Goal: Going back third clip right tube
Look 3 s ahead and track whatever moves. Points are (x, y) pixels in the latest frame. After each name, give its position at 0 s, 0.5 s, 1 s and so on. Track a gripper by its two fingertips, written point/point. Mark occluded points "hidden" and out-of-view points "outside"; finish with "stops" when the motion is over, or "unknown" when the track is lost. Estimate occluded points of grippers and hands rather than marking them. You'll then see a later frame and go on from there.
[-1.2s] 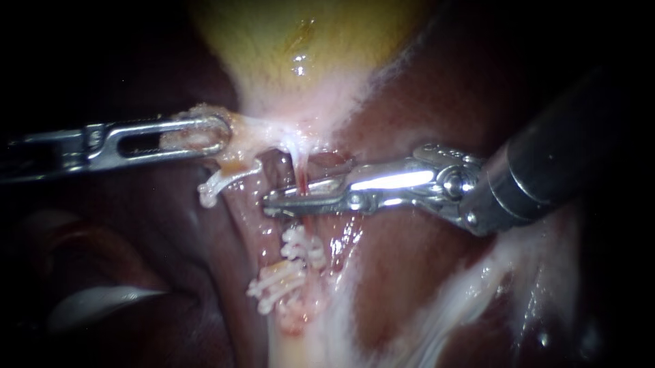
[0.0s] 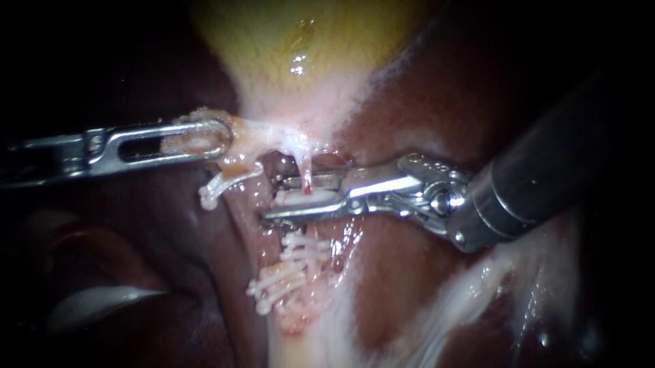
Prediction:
white surgical clip: (307, 197) (307, 199) (306, 200) (307, 200) (309, 201) (319, 202) (324, 202)
white surgical clip: (228, 184) (228, 185) (228, 186) (229, 187) (236, 188) (263, 195) (279, 199)
yellow gallbladder with duct stump: (305, 60) (305, 61) (305, 62) (306, 63) (307, 64) (313, 66) (316, 67)
left gripper: (231, 134)/(228, 141) (232, 136)/(229, 143) (232, 138)/(229, 145) (233, 139)/(230, 146) (242, 141)/(238, 148) (277, 149)/(274, 156) (299, 154)/(295, 160)
right gripper: (278, 181)/(262, 217) (301, 177)/(290, 220) (329, 174)/(323, 226) (363, 174)/(362, 233) (390, 174)/(394, 240) (393, 176)/(396, 242) (395, 177)/(398, 243)

